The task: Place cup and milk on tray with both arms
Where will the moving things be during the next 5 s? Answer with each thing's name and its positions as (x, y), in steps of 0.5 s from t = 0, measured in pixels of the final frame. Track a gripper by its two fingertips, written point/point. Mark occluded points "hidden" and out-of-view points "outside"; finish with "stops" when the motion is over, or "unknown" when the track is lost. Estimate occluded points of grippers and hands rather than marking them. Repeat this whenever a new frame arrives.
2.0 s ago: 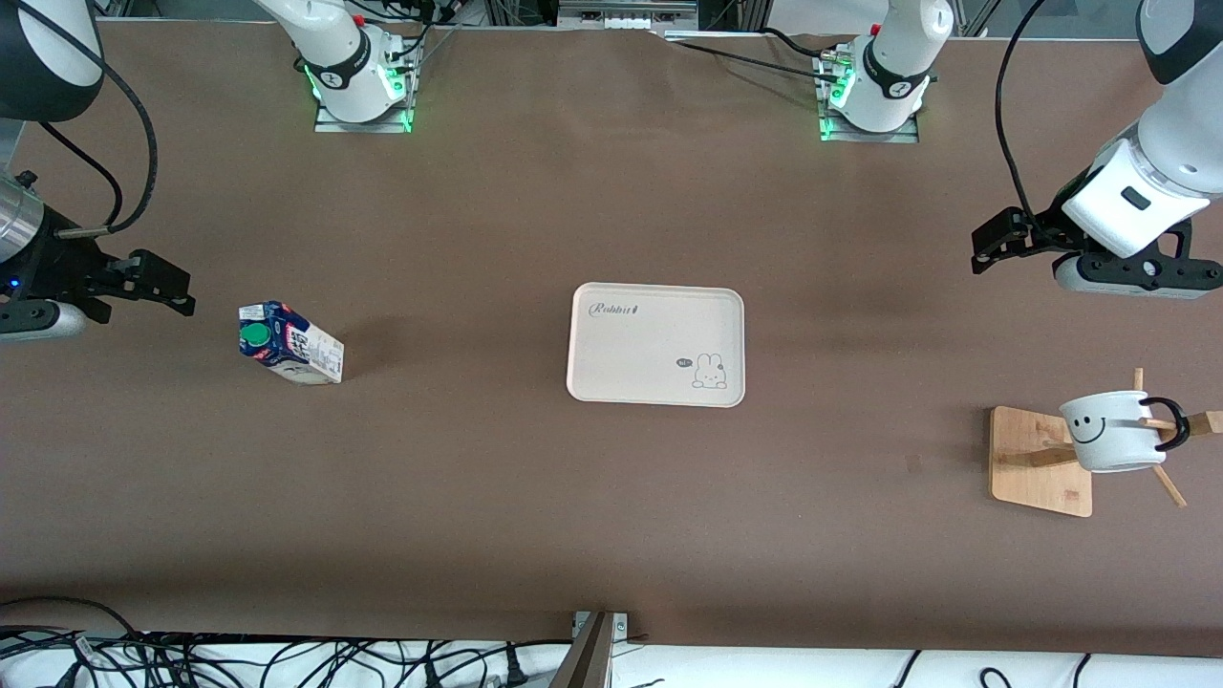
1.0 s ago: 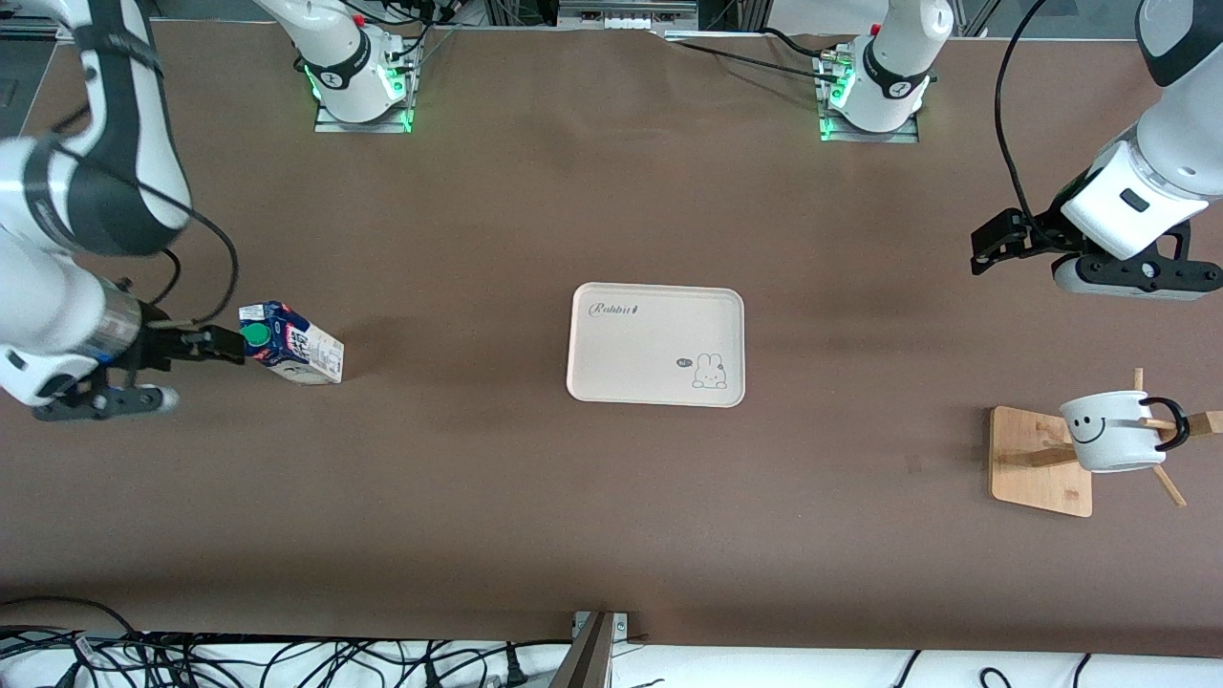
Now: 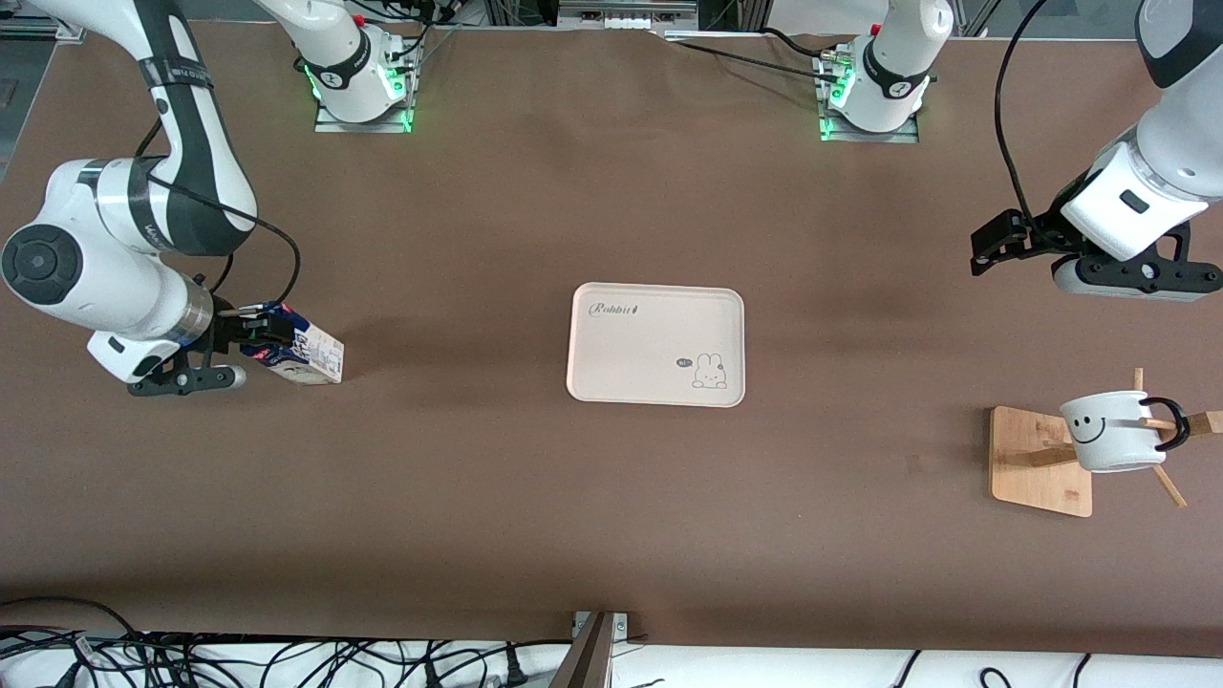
blue and white milk carton: (290, 342) (290, 342) (290, 342) (293, 344) (333, 342) (465, 325) (578, 313) (599, 315) stops
robot's right gripper: (227, 347)/(286, 341) (235, 337)/(293, 332) (247, 337)/(285, 334) (251, 338)/(280, 335) (282, 335)/(313, 332) (430, 310)/(461, 309) (568, 287)/(599, 288) (577, 299)/(607, 300) (581, 304)/(610, 305) (570, 306)/(623, 308) (483, 313)/(548, 322)

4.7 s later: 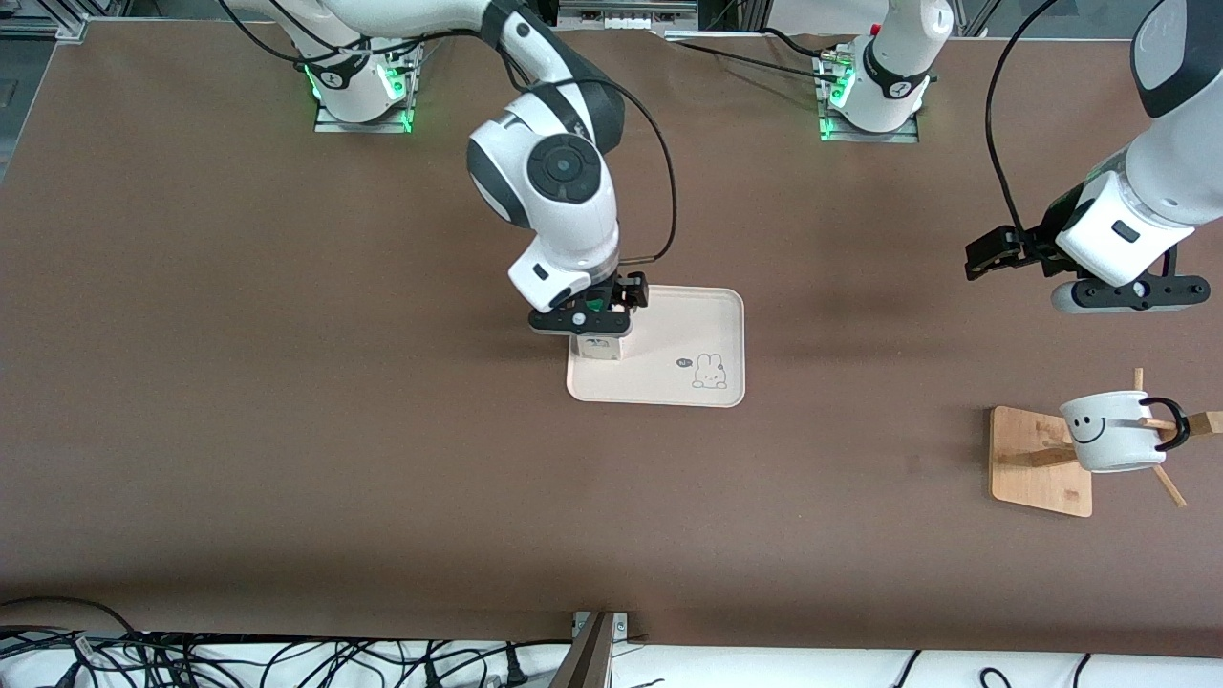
white smiley mug with black handle: (1118, 430) (1118, 430) (1118, 430) (1118, 430) (1118, 430) (1118, 430) (1118, 430) (1123, 443) (1118, 436) (1111, 427) (1087, 420)
robot's left gripper: (970, 272)/(1041, 270) (970, 276)/(1040, 273) (1004, 317)/(1070, 313) (1021, 374)/(1084, 367) (1050, 363)/(1110, 351) (1060, 376)/(1100, 357) (1071, 401)/(1098, 381) (1087, 433)/(1107, 420) (1082, 424)/(1085, 423) (1077, 416)/(1080, 414) (1058, 396)/(1062, 395)
robot's right gripper: (565, 308)/(623, 311) (408, 314)/(476, 322) (253, 281)/(329, 278) (142, 242)/(218, 235) (142, 231)/(218, 223) (140, 231)/(216, 224) (131, 232)/(210, 225) (132, 238)/(211, 231) stops

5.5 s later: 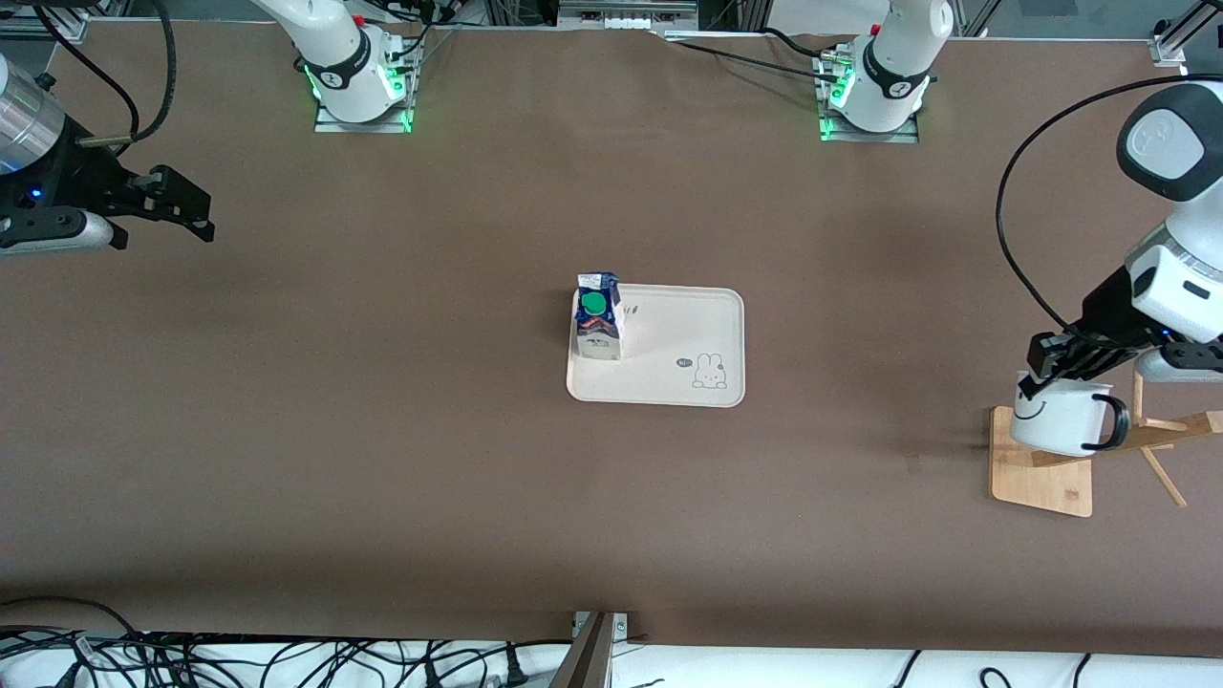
white smiley mug with black handle: (1064, 415) (978, 394) (926, 379) (858, 367) (768, 333) hidden hidden hidden hidden hidden hidden
robot's left gripper: (1025, 391)/(1031, 391) (937, 357)/(943, 358) (902, 346)/(908, 348) (830, 334)/(837, 336) (729, 291)/(735, 292) (704, 289)/(709, 291) (670, 289)/(675, 290) (673, 301)/(678, 302) (678, 308)/(691, 309) (666, 308)/(708, 313) (669, 319)/(722, 325)

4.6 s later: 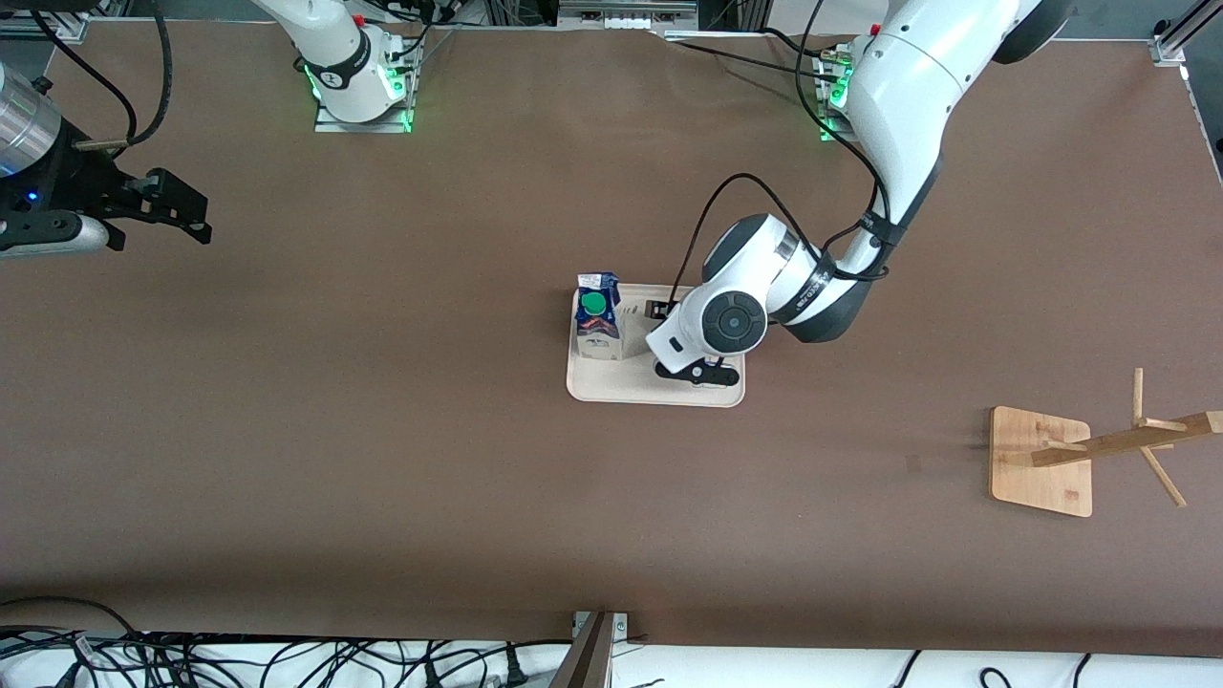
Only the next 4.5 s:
robot's left gripper: (663, 308)/(712, 314) (675, 322)/(730, 327) (791, 305)/(856, 303) (889, 289)/(965, 291) (989, 276)/(1063, 280) (990, 250)/(1063, 250) (980, 257)/(1054, 257) stops

